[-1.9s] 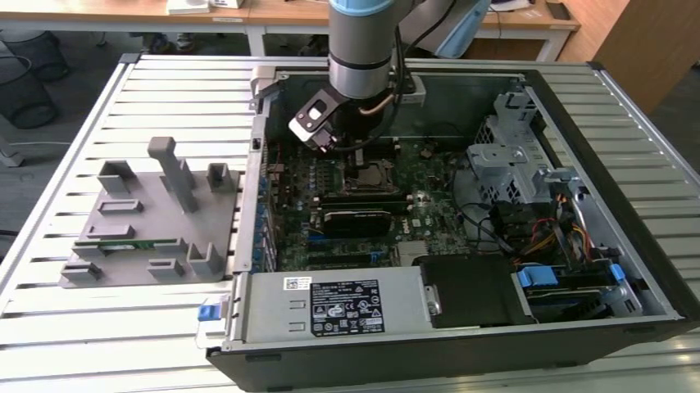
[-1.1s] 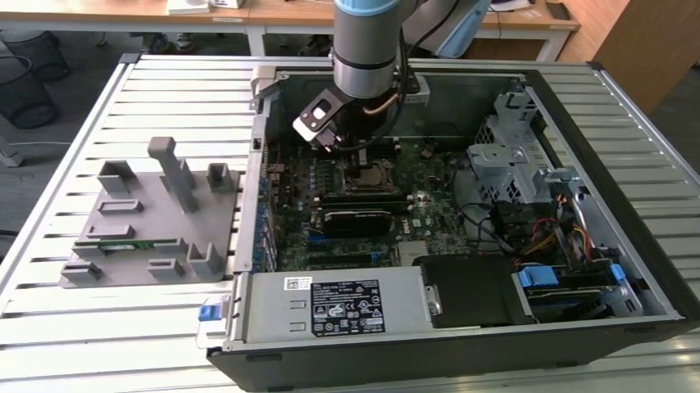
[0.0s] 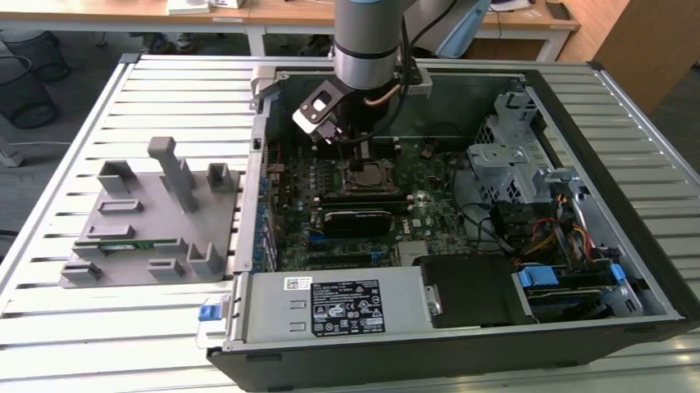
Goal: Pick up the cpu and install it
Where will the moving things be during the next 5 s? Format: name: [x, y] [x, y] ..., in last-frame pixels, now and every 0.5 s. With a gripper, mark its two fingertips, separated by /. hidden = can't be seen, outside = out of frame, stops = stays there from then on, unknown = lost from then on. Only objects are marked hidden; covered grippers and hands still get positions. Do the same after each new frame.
gripper: [355, 173]/[355, 172] [357, 172]/[357, 172] [360, 172]/[360, 172] [363, 172]/[363, 172] [365, 172]/[365, 172] [366, 172]/[366, 172] [366, 172]/[366, 171] [367, 167]/[367, 167] [368, 162]/[368, 162] [368, 157]/[368, 156] [369, 151]/[369, 151]

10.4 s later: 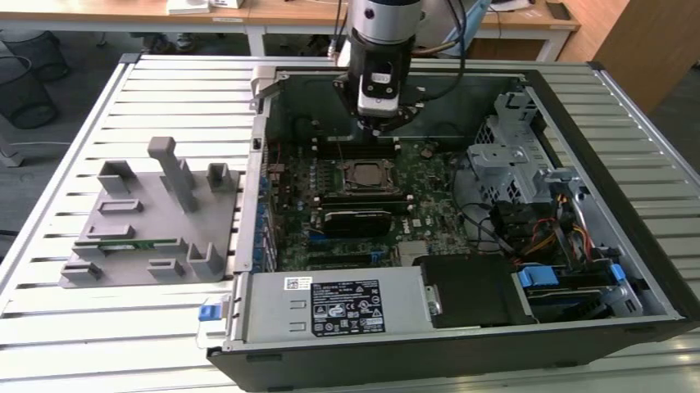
gripper: [368, 147]/[368, 146] [368, 147]/[368, 147] [368, 147]/[368, 147] [368, 147]/[367, 147] [368, 147]/[367, 147] [367, 148]/[367, 148] [367, 148]/[367, 148] [363, 148]/[363, 148] [353, 149]/[353, 149] [346, 149]/[345, 149] [339, 149]/[338, 149]

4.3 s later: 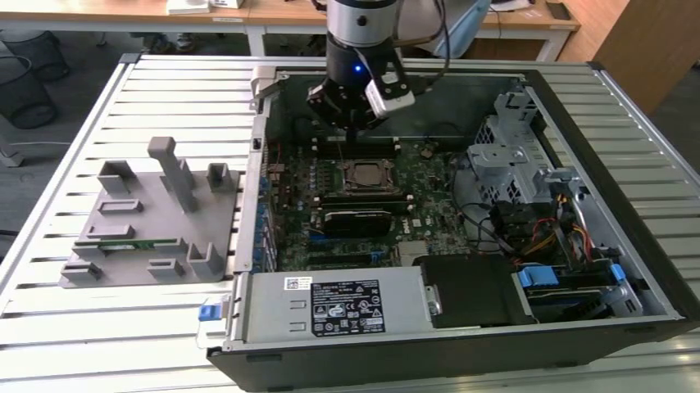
thin metal CPU socket lever: [339, 148] [339, 148] [339, 148] [339, 148] [339, 148] [339, 148] [339, 148] [342, 148] [346, 148] [353, 150] [359, 152]
gripper: [349, 149]/[348, 149] [342, 149]/[341, 149] [335, 149]/[334, 149] [330, 147]/[329, 147] [327, 144]/[327, 144] [327, 140]/[326, 140] [327, 138]/[326, 138] [332, 138]/[332, 138] [343, 138]/[343, 138] [355, 138]/[355, 138] [357, 139]/[357, 139]

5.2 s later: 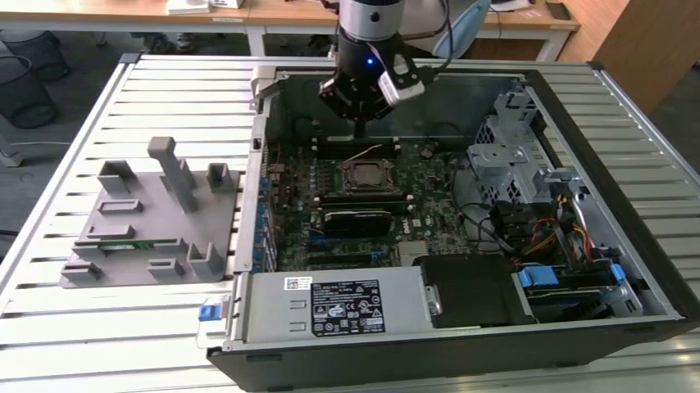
gripper: [357, 139]/[357, 139] [359, 142]/[359, 142] [361, 144]/[361, 144] [362, 144]/[362, 144] [362, 147]/[362, 147] [363, 149]/[363, 149] [366, 150]/[365, 150] [367, 150]/[367, 150] stops

